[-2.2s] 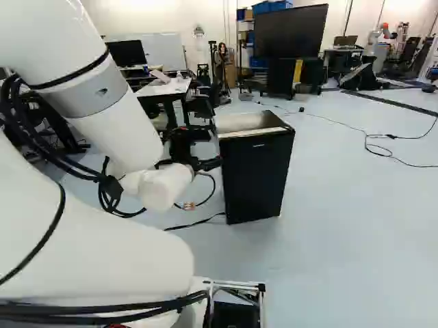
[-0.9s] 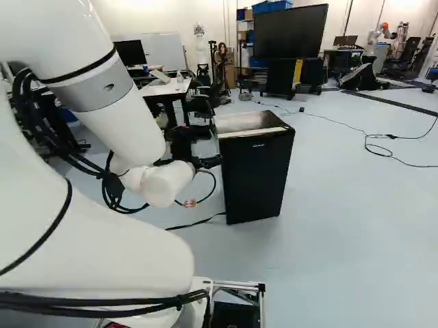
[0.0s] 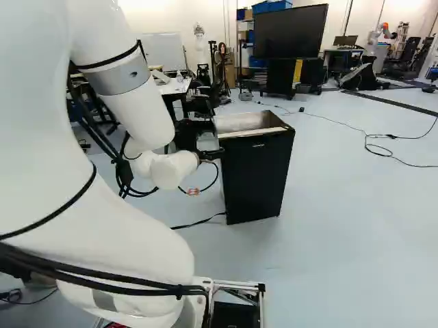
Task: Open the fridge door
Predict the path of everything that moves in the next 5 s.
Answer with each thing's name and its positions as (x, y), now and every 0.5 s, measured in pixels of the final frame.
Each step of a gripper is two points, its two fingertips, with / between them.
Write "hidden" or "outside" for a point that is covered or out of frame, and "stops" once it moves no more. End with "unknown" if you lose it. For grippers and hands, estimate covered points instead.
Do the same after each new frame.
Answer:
robot's right gripper: (193, 149)/(222, 150) (197, 146)/(224, 148) (198, 144)/(224, 147) (196, 143)/(222, 148) (195, 145)/(219, 151) (202, 150)/(224, 158) (204, 151)/(225, 160) (208, 148)/(228, 156) (209, 147)/(229, 155) stops

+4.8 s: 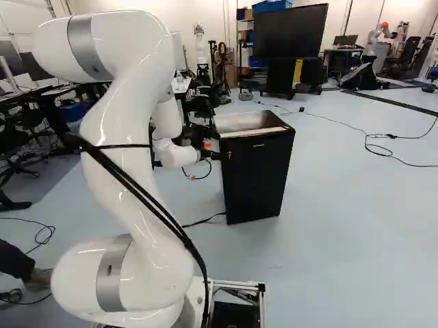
black mini fridge door: (256, 177) (256, 177) (256, 177) (256, 177) (257, 178) (260, 181) (263, 184) (266, 187) (270, 190) (273, 192) (276, 194)
robot's right gripper: (211, 146)/(231, 154) (213, 145)/(233, 154) (216, 145)/(235, 154) (219, 145)/(238, 154) (224, 146)/(243, 156) (229, 150)/(249, 161) (234, 155)/(254, 167) (241, 162)/(261, 177) (252, 171)/(272, 191) (265, 182)/(283, 208) (270, 180)/(287, 207)

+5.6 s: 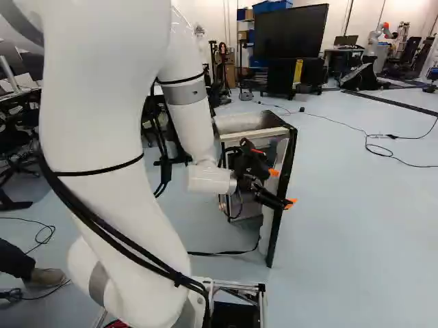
black mini fridge door: (279, 195) (286, 197) (294, 198) (302, 198) (309, 197) (315, 196) (319, 195) stops
robot's right gripper: (279, 175)/(297, 203) (294, 175)/(311, 204) (309, 175)/(324, 204) (323, 174)/(338, 204) (336, 172)/(350, 202) (350, 170)/(363, 201) (357, 170)/(370, 201) (344, 171)/(360, 201) (324, 167)/(345, 194) (304, 164)/(328, 187) (289, 162)/(315, 182)

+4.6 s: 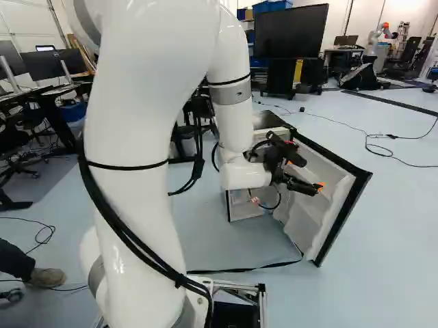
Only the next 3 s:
robot's right gripper: (300, 163)/(324, 185) (289, 162)/(315, 182) (281, 159)/(307, 177) (260, 153)/(286, 167) (228, 150)/(256, 158) (203, 153)/(233, 156) (190, 156)/(221, 157)

